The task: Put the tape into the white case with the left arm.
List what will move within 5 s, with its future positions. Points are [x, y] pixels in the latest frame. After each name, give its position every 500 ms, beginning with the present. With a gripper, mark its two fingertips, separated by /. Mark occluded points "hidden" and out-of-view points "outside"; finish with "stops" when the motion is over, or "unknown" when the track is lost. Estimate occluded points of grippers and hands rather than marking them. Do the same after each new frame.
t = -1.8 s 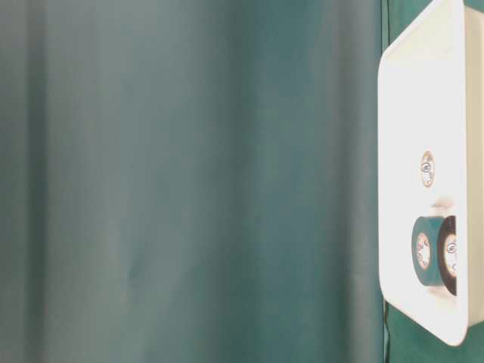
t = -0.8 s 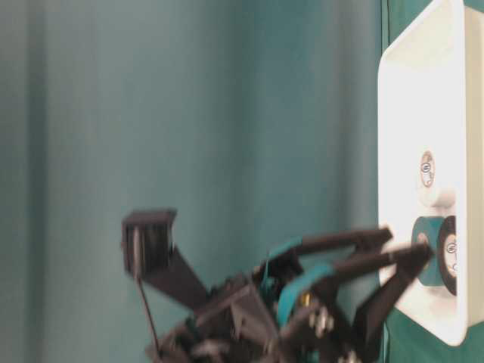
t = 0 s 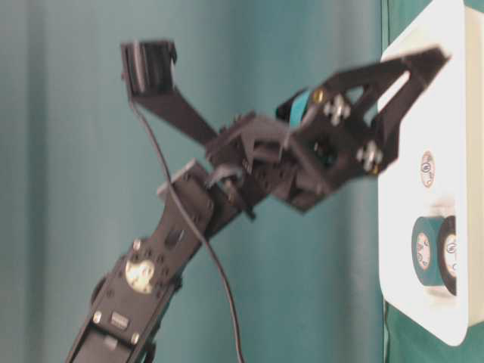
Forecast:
red tape roll: hidden hidden hidden hidden hidden hidden [416, 0] [398, 103] [402, 157] [419, 161] [442, 164]
robot's left gripper: [389, 65]/[434, 49] outside outside outside outside outside outside [358, 111]/[366, 107] [369, 165]/[377, 161] [384, 166]/[395, 161] [379, 183]/[411, 171]

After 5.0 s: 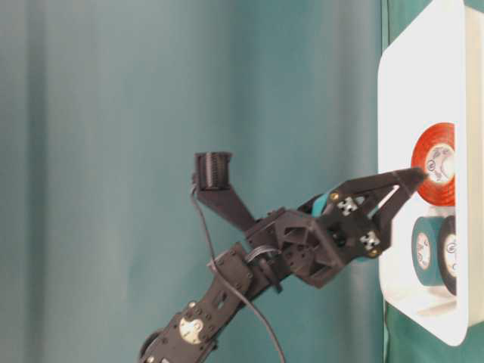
robot's left gripper: [381, 182]/[413, 171] [346, 223]/[375, 222] [352, 322]/[385, 348] outside outside outside [417, 331]/outside [457, 216]/outside [481, 175]/outside outside outside

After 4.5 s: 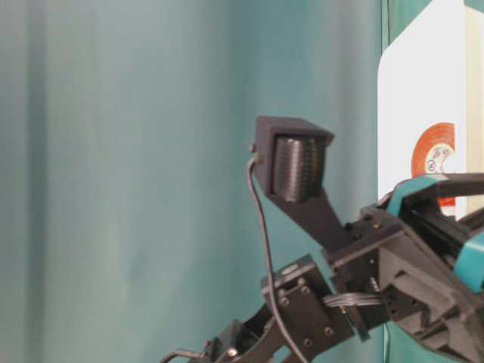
yellow tape roll: hidden hidden [470, 199] [422, 163] [394, 129] [379, 102] [411, 93] [442, 85] stops
robot's left gripper: outside outside [428, 178]/[443, 186] [388, 158]/[398, 158] [359, 126]/[366, 121] [350, 110]/[357, 104] [345, 121]/[370, 96] [345, 141]/[370, 121] [325, 226]/[350, 224] [349, 315]/[381, 337] outside

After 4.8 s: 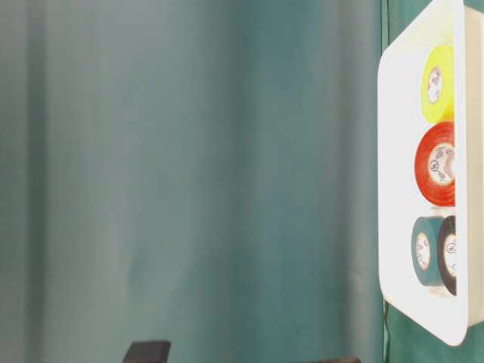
robot's left gripper: [350, 353]/outside outside outside outside outside outside outside outside outside outside [478, 270]/outside

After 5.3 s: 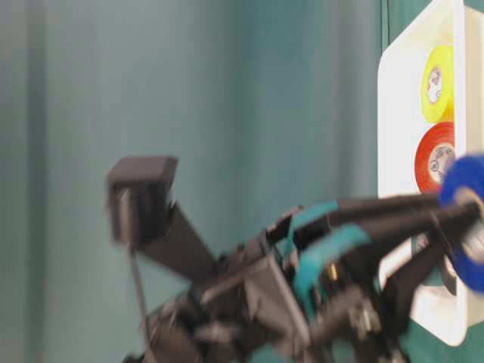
blue tape roll: [482, 222] [440, 155] [397, 88] [394, 83] [412, 75] [435, 66] [440, 64] stops
robot's left gripper: [445, 200]/[463, 210] [387, 134]/[396, 131] [369, 91]/[378, 86] [365, 84]/[375, 80] [354, 90]/[389, 72] [333, 109]/[369, 100] [319, 182]/[353, 194] [316, 250]/[345, 274] [286, 305]/[310, 341] outside outside

